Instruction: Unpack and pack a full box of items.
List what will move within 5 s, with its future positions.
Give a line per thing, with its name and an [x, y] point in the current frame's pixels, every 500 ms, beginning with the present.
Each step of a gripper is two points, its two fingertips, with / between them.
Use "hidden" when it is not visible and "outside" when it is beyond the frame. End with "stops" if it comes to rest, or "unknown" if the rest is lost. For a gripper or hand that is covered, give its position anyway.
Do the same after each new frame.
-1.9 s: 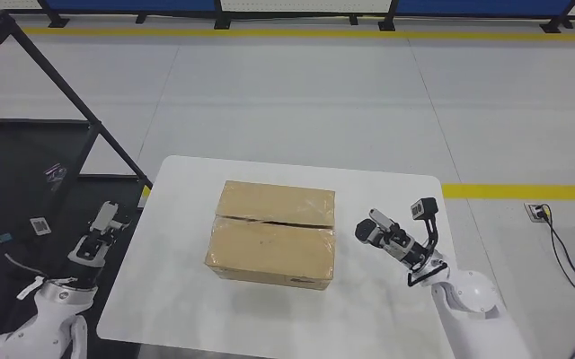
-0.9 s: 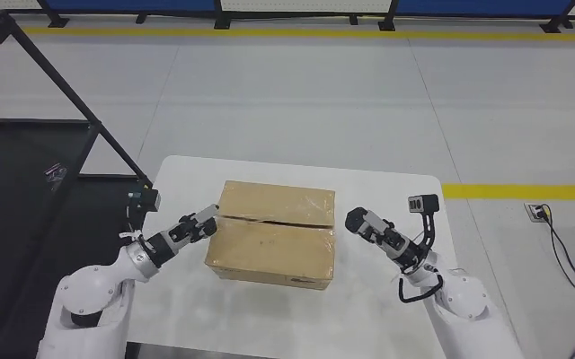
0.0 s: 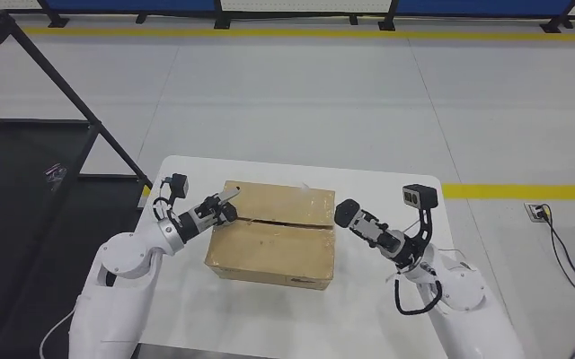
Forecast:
robot's left gripper: [233, 210]/[237, 187] [248, 207]/[257, 185] [258, 201]/[272, 181] [264, 202]/[282, 183] [270, 213]/[286, 200] [208, 207]/[204, 186] [199, 211]/[184, 189] [202, 213]/[188, 192] [211, 214]/[201, 193] stops
robot's right gripper: [359, 225]/[338, 207] [352, 215]/[334, 204] [365, 215]/[344, 205] [370, 214]/[348, 205] [366, 210]/[345, 205] [356, 197]/[338, 204] [318, 205]/[321, 198] [306, 199]/[338, 178] [298, 208]/[330, 175] [300, 203]/[323, 174] [305, 186]/[305, 186]

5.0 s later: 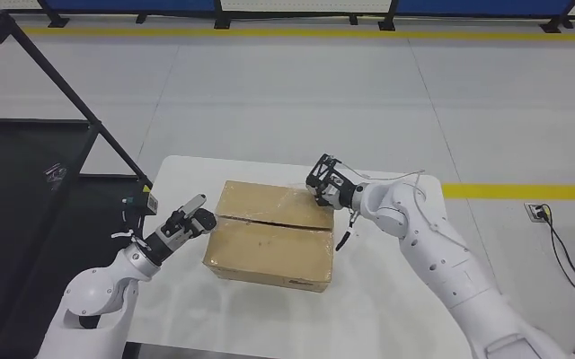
robot's left gripper: [211, 216]/[201, 196] [215, 217]/[205, 196] [229, 209]/[226, 184] [194, 207]/[183, 180] [196, 219]/[184, 191] stops
robot's right gripper: [305, 186]/[305, 186] [298, 185]/[298, 185] [294, 194]/[295, 194] [299, 197]/[300, 196] [296, 221]/[324, 175] [316, 204]/[337, 160] [311, 208]/[331, 164] [308, 209]/[329, 171] [305, 204]/[318, 180] [304, 194]/[308, 187] [303, 188]/[303, 187]

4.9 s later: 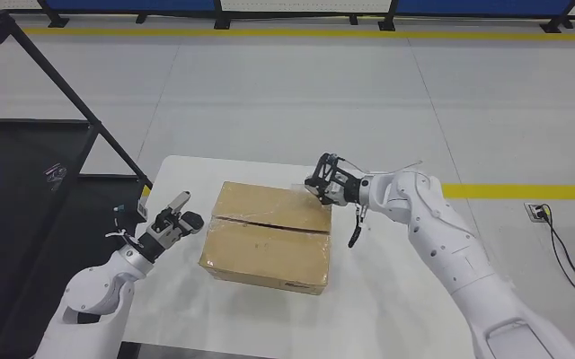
brown cardboard box: [268, 239] [272, 239] [279, 241] [292, 243] [303, 244] stops
clear packing tape strip: [268, 211] [269, 211] [271, 212] [272, 214] [272, 216] [272, 216] [277, 221] [278, 219] [286, 223] [295, 227] [302, 230]
robot's left gripper: [199, 218]/[186, 192] [208, 223]/[200, 196] [219, 229]/[212, 203] [231, 235]/[228, 211] [246, 242]/[247, 219] [237, 236]/[231, 213] [231, 232]/[222, 210] [228, 231]/[218, 211] [237, 226]/[228, 211] [253, 224]/[253, 206] [266, 226]/[271, 208]
robot's right gripper: [304, 187]/[304, 186] [302, 192]/[302, 192] [298, 187]/[298, 187] [293, 182]/[293, 181] [289, 179]/[289, 179] [288, 182]/[288, 181] [305, 195]/[305, 195] [308, 192]/[309, 192] [332, 205]/[333, 204] [348, 214]/[349, 213] [351, 216]/[352, 216]

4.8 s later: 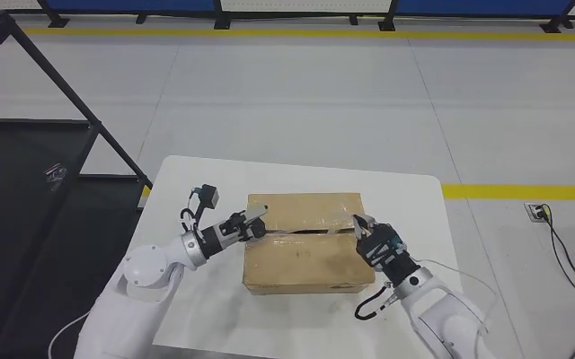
clear packing tape strip: [301, 230] [304, 230] [307, 230] [309, 229] [311, 229] [313, 231] stops
robot's left gripper: [261, 225]/[265, 206] [271, 227]/[278, 209] [278, 229]/[288, 212] stops
robot's right gripper: [351, 216]/[351, 215] [353, 217]/[353, 217] [357, 216]/[358, 216] [355, 220]/[367, 210] [361, 217]/[388, 202] [339, 244]/[360, 224] [331, 242]/[345, 225] [331, 247]/[342, 229] [343, 236]/[344, 236] [359, 231]/[360, 231] [370, 227]/[371, 227]

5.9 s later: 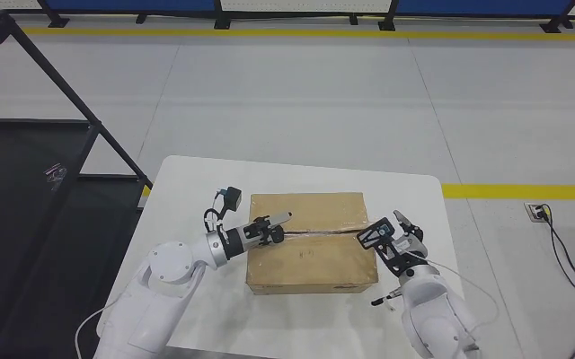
robot's left gripper: [279, 230]/[289, 213] [279, 230]/[288, 213] [280, 230]/[289, 213] [291, 226]/[306, 211] [298, 221]/[318, 207] [309, 231]/[330, 219] [316, 230]/[337, 218] [303, 213]/[317, 195] [319, 227]/[340, 213] [330, 231]/[354, 218] [329, 217]/[352, 203]
robot's right gripper: [377, 226]/[400, 212] [396, 216]/[418, 208] [377, 222]/[416, 207] [367, 243]/[421, 210] [377, 251]/[430, 217] [378, 251]/[431, 218] [380, 252]/[432, 220] [384, 253]/[434, 221] [386, 252]/[436, 220] stops

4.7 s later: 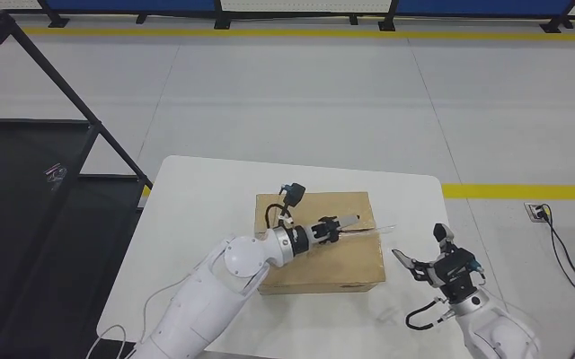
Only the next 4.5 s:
robot's left gripper: [333, 229]/[358, 216] [320, 207]/[337, 192] [270, 205]/[276, 187] [239, 207]/[236, 190] [223, 216]/[216, 200] [220, 220]/[212, 204] [220, 220]/[212, 203] [220, 218]/[212, 200] [218, 215]/[210, 197] [219, 212]/[210, 194]
robot's right gripper: [390, 253]/[440, 224] [382, 249]/[428, 214] [360, 250]/[393, 206] [375, 236]/[377, 197] [360, 219]/[357, 199] [366, 210]/[353, 212] [330, 216]/[337, 223] [326, 223]/[340, 217] [327, 230]/[342, 224] [346, 222]/[356, 225]

